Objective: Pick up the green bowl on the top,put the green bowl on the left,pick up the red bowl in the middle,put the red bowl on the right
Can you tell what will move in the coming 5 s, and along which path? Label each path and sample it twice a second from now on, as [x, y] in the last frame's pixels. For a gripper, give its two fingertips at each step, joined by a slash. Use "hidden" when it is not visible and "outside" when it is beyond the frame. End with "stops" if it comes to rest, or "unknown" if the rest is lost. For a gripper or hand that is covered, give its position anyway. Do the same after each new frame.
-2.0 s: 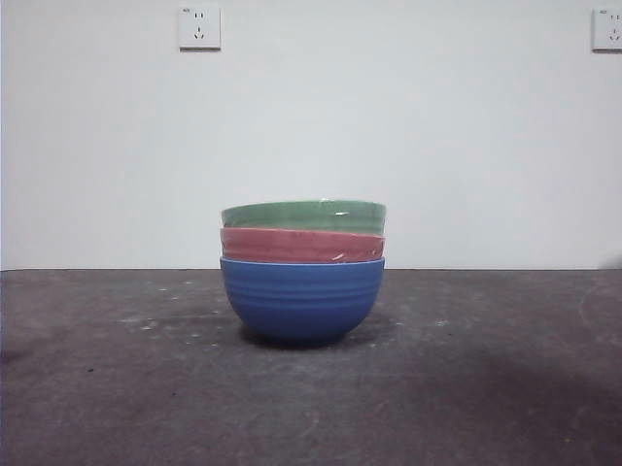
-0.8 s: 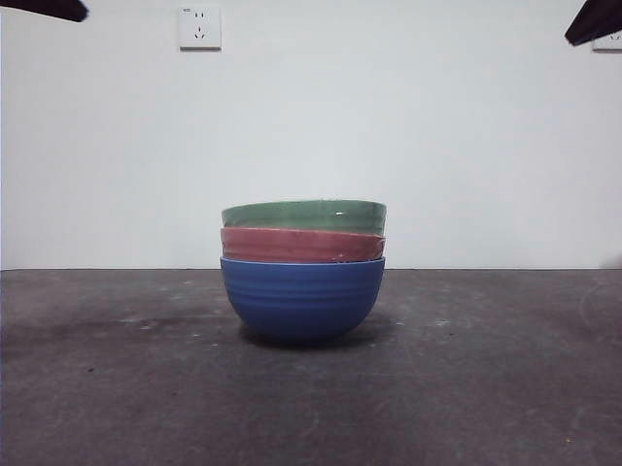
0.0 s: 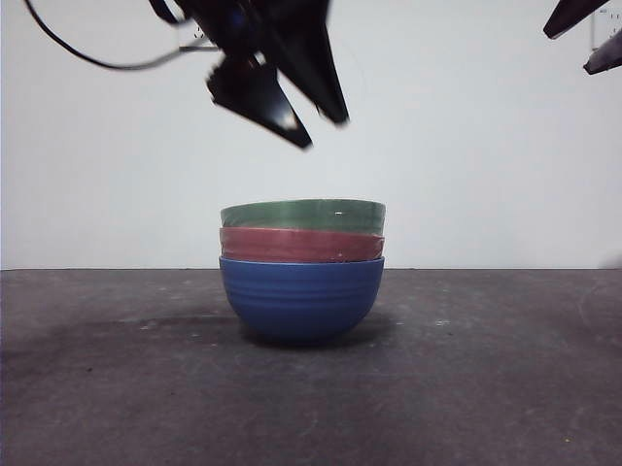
green bowl: [303, 247] [303, 246] [291, 225] [197, 102] [99, 143] [99, 265] [99, 313] stops
red bowl: [302, 274] [302, 274] [294, 273] [297, 274] [297, 274] [297, 274] [297, 274] [297, 274] [297, 274] [298, 257] [450, 110]
left gripper: [309, 147]/[345, 123] [323, 213]/[336, 214] [319, 185]/[329, 188] [234, 52]/[243, 55] [147, 104]/[157, 107] [154, 236]/[166, 240] [108, 125]/[145, 112] outside outside outside outside
right gripper: [548, 36]/[586, 71] [548, 36]/[586, 71] [548, 36]/[586, 71] [548, 36]/[586, 71] [548, 36]/[586, 71] [546, 35]/[585, 69] [443, 29]/[479, 63] [263, 125]/[302, 146] [233, 235]/[251, 235] [243, 233]/[254, 229] [388, 95]/[398, 91]

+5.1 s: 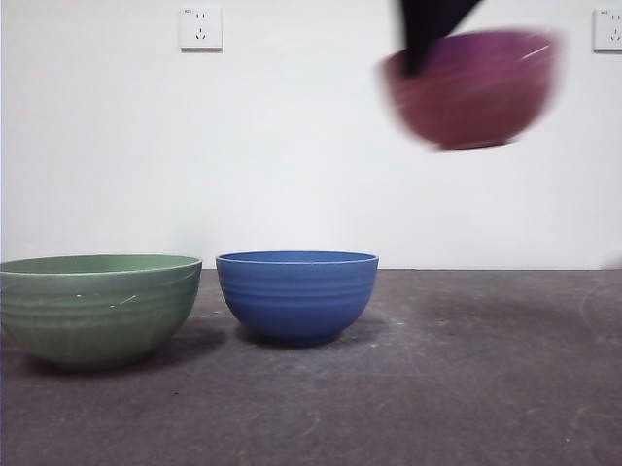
red bowl: [471, 89] [541, 253] [517, 303] [512, 314] stops
right gripper: [408, 76]/[418, 72] [462, 227]/[474, 223] [400, 236]/[444, 234] [373, 70]/[421, 79] outside [589, 18]/[620, 53] [595, 24]/[620, 58] stops

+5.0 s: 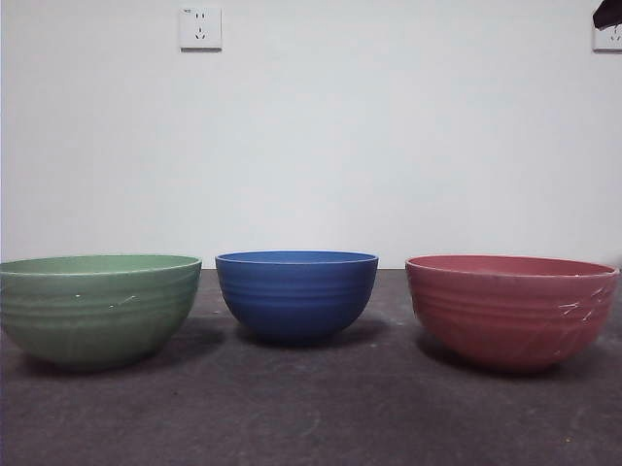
right gripper: [597, 26]/[620, 60] [614, 26]/[620, 60] outside outside outside outside outside outside outside outside outside

